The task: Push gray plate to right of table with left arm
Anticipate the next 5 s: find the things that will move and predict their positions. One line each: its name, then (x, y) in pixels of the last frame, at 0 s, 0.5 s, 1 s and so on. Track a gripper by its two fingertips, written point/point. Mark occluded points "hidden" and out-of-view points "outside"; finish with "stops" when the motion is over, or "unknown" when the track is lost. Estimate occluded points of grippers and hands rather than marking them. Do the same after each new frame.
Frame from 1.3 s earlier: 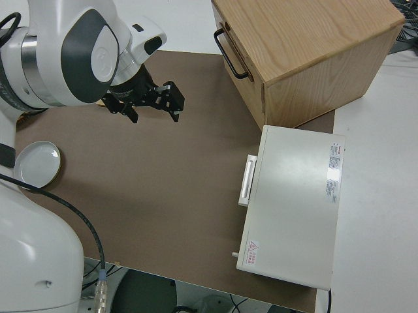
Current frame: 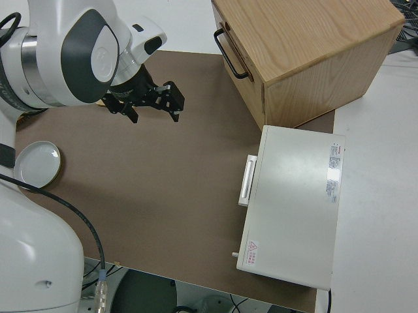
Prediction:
gray plate: (37, 165) (37, 165) (37, 165) (37, 165) (37, 165) (37, 165) (37, 165) (38, 165) (48, 172) (67, 176) (87, 179)
left gripper: outside outside outside outside outside outside outside (20, 175)/(22, 172) (28, 175)/(30, 172) (45, 180)/(47, 176) (64, 185)/(66, 182)

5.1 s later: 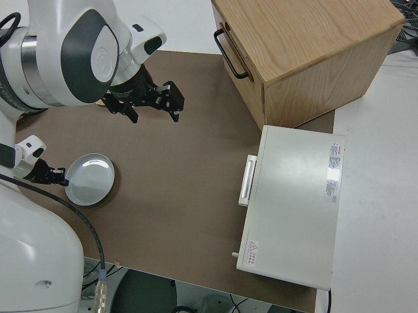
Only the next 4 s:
gray plate: (89, 179) (107, 180) (117, 182) (125, 184) (129, 185) stops
left gripper: (67, 186)/(69, 183) (83, 189)/(85, 186) (91, 192)/(97, 189) (96, 196)/(107, 192) (99, 198)/(114, 194) outside outside outside outside

